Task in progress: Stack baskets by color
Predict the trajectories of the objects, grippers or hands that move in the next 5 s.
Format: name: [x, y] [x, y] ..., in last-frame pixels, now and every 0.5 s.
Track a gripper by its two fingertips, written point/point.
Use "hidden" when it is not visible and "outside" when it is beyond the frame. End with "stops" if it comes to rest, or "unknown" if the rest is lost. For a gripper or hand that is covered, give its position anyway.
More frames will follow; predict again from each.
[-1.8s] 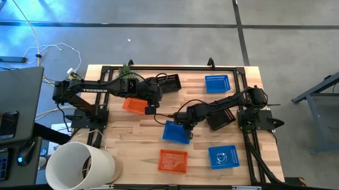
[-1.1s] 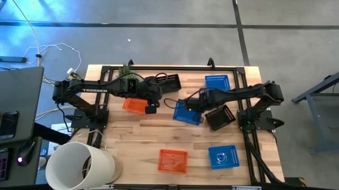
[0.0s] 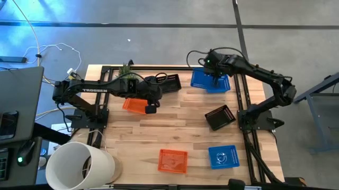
blue plastic basket: [205, 79] [213, 75] [217, 77] [218, 80] [215, 81] [214, 81] [214, 81] [214, 83] stops
robot's right gripper: [213, 72]/[213, 72] [220, 68]/[220, 68] [225, 69]/[225, 69] [225, 72]/[225, 72] [221, 73]/[221, 73] [222, 75]/[222, 75] [223, 75]/[223, 75] [223, 78]/[223, 78] stops

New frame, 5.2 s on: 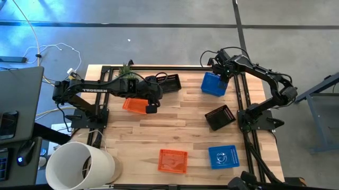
robot's left gripper: [162, 94]/[162, 98] [162, 94]/[162, 97] [162, 94]/[162, 97] [162, 94]/[162, 97] [162, 94]/[162, 97] [160, 95]/[160, 98] [151, 104]/[150, 107] [143, 108]/[143, 115] [142, 109]/[141, 115] [142, 110]/[141, 116] [142, 113]/[142, 113]
robot's right gripper: [222, 79]/[224, 77] [223, 79]/[223, 78] [221, 78]/[221, 78] [222, 81]/[222, 81] [222, 81]/[224, 79] [217, 83]/[218, 81] [213, 88]/[215, 85] [211, 91]/[213, 88] [210, 93]/[212, 90] stops

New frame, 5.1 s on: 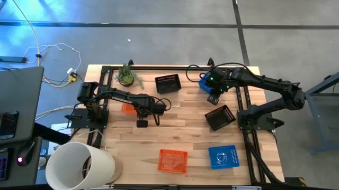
orange plastic basket: [135, 106] [136, 108] [137, 110] [142, 116] [150, 130] [162, 139] [166, 138] [158, 130] [156, 130] [158, 129] [160, 128]
robot's left gripper: [142, 113]/[142, 113] [142, 115]/[142, 115] [144, 119]/[144, 119] [149, 126]/[149, 126] [154, 141]/[154, 141] [167, 153]/[167, 153] [168, 150]/[168, 150] [159, 141]/[159, 141] stops
robot's right gripper: [210, 94]/[212, 91] [210, 94]/[211, 92] [207, 93]/[209, 90] [205, 92]/[207, 89] [203, 93]/[205, 90] [201, 95]/[203, 93] [202, 94]/[203, 92] [198, 101]/[200, 98] [186, 114]/[186, 111] [183, 106]/[184, 103] [180, 109]/[181, 106]

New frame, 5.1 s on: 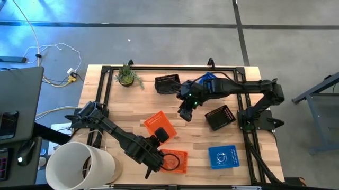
orange plastic basket: [160, 127] [161, 125] [164, 121] [164, 121] [165, 122] [166, 123] [167, 123] [166, 124] [166, 125] [170, 127] [177, 133]
robot's left gripper: [157, 141]/[157, 141] [158, 138]/[158, 138] [161, 135]/[161, 135] [162, 133]/[162, 133] [161, 136]/[161, 136] [161, 136]/[161, 136] [163, 135]/[163, 135] [164, 136]/[162, 137] [163, 138]/[160, 140] [163, 138]/[160, 141] [160, 138]/[157, 141]
robot's right gripper: [179, 111]/[180, 108] [173, 114]/[175, 109] [173, 119]/[176, 114] [174, 119]/[177, 114] [175, 123]/[178, 118] [177, 126]/[179, 123] [178, 127]/[179, 126] [178, 125]/[178, 125] [179, 125]/[179, 125] [181, 126]/[181, 126] [185, 126]/[185, 126]

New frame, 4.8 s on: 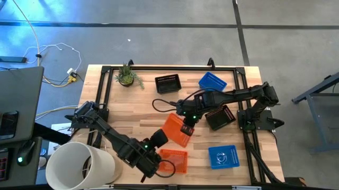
orange plastic basket: [176, 130] [177, 137] [177, 145] [175, 147] [174, 148] [175, 154] [175, 158] stops
robot's left gripper: [162, 138]/[159, 140] [154, 141]/[151, 145] [146, 138]/[144, 143] [146, 133]/[145, 138] [147, 124]/[147, 129] stops
robot's right gripper: [185, 125]/[185, 125] [185, 129]/[185, 129] [186, 139]/[186, 139] [183, 140]/[183, 140] [181, 140]/[181, 140] [182, 149]/[182, 149] [180, 149]/[180, 149] [181, 150]/[181, 150] [182, 149]/[182, 149] [182, 148]/[182, 146] [187, 146]/[187, 142]

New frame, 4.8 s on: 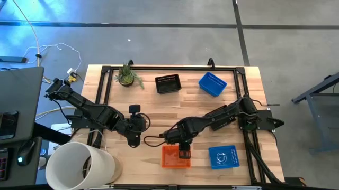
black plastic basket: [220, 118] [220, 118] [220, 118] [220, 118] [220, 118] [220, 118] [220, 118] [217, 119] [214, 118] [202, 113] [192, 106]
robot's right gripper: [183, 148]/[183, 144] [194, 139]/[195, 135] [199, 131]/[199, 127] [210, 122]/[211, 118] [219, 113]/[219, 109] [217, 113]/[216, 109] [216, 112]/[216, 108] [216, 112]/[216, 111] [216, 112]/[216, 112] [205, 105]/[205, 105] [193, 96]/[193, 96]

